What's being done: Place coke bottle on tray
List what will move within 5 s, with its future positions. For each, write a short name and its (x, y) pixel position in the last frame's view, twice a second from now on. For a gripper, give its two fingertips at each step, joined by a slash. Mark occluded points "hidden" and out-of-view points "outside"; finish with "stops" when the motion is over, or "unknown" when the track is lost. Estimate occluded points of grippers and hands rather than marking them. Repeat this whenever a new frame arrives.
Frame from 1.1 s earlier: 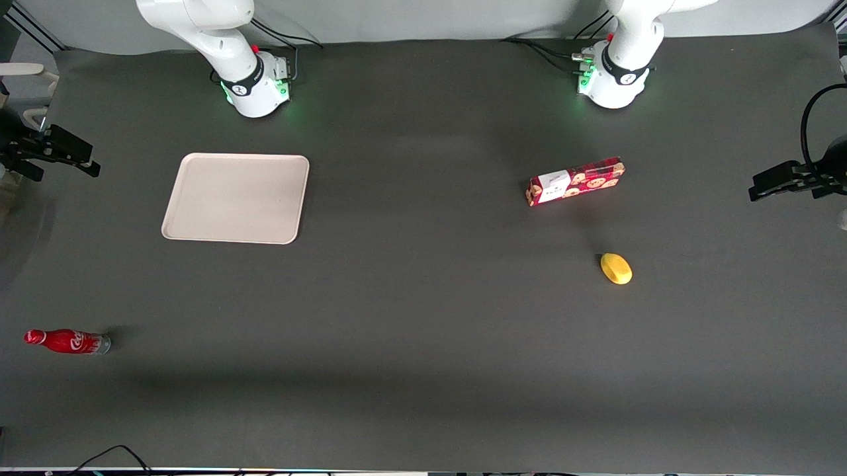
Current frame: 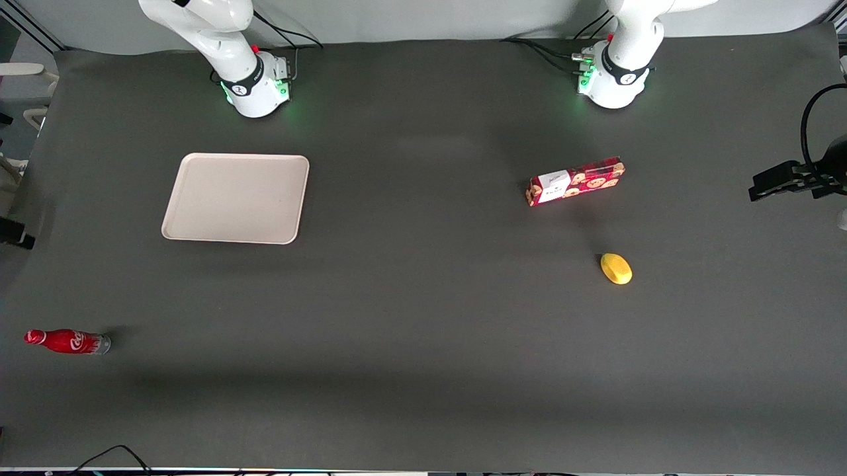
red coke bottle: (70, 341) (70, 341) (70, 341) (70, 341) (70, 341) (70, 341) (70, 341) (58, 323) (39, 294) (20, 265) (54, 193)
gripper: outside/(32, 243) outside/(12, 300) outside/(45, 329) (10, 339)/(52, 334) (21, 343)/(62, 339) (30, 344)/(66, 340) (41, 345)/(61, 342) (43, 346)/(57, 344) (3, 333)/(21, 330) outside (9, 186)/(28, 186)

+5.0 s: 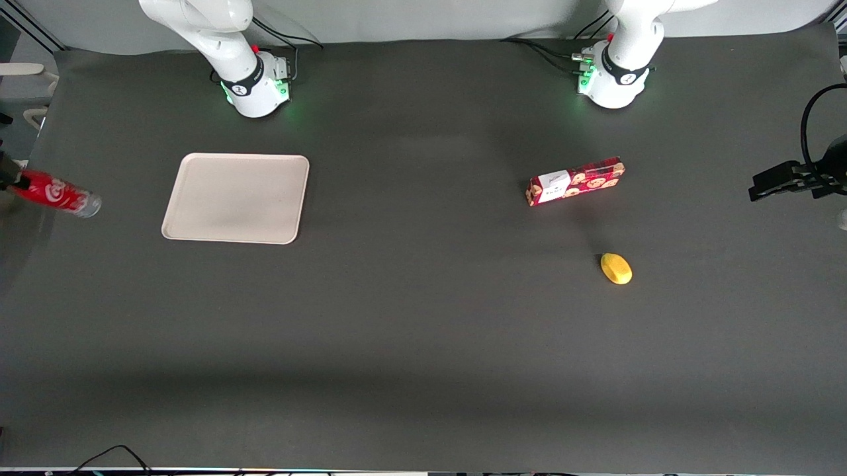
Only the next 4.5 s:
red coke bottle: (54, 192) (129, 178) (165, 191) (179, 193) stops
gripper: (10, 185)/(29, 185) (98, 170)/(113, 169) (143, 185)/(157, 185) (155, 186)/(167, 187) (156, 189)/(169, 189) (138, 189)/(171, 190) (87, 199)/(128, 199) (60, 209)/(108, 206) (41, 202)/(93, 199) unknown

